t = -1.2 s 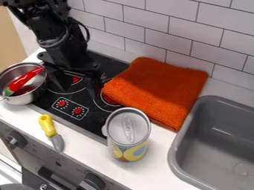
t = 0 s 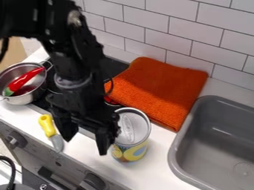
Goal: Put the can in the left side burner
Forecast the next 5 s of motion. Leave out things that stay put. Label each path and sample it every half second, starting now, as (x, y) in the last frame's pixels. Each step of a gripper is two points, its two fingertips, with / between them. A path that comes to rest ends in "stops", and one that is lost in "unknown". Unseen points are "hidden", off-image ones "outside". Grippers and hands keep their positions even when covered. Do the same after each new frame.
pineapple can: (127, 136) (127, 136) (127, 135) (127, 133) (123, 124) (116, 115) (110, 109) (103, 105) (99, 100) (97, 96) (95, 92)
black robot gripper: (67, 142)/(103, 155) (82, 158)/(121, 168) (97, 165)/(137, 170) (103, 164)/(143, 165) (103, 151)/(142, 149) (98, 139)/(137, 135) (92, 133)/(131, 128) (87, 128)/(124, 122) (82, 123)/(120, 115) (81, 118)/(118, 109) (79, 113)/(116, 105)

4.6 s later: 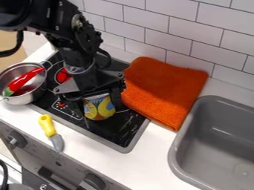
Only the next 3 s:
pineapple can: (97, 96) (95, 92) (88, 83) (88, 73) (89, 61) (90, 51) (89, 49)
black robot gripper: (81, 117)/(118, 109) (79, 112)/(115, 104) (74, 104)/(108, 96) (73, 91)/(106, 84) (75, 78)/(106, 71) (77, 69)/(107, 61) (76, 70)/(106, 64)

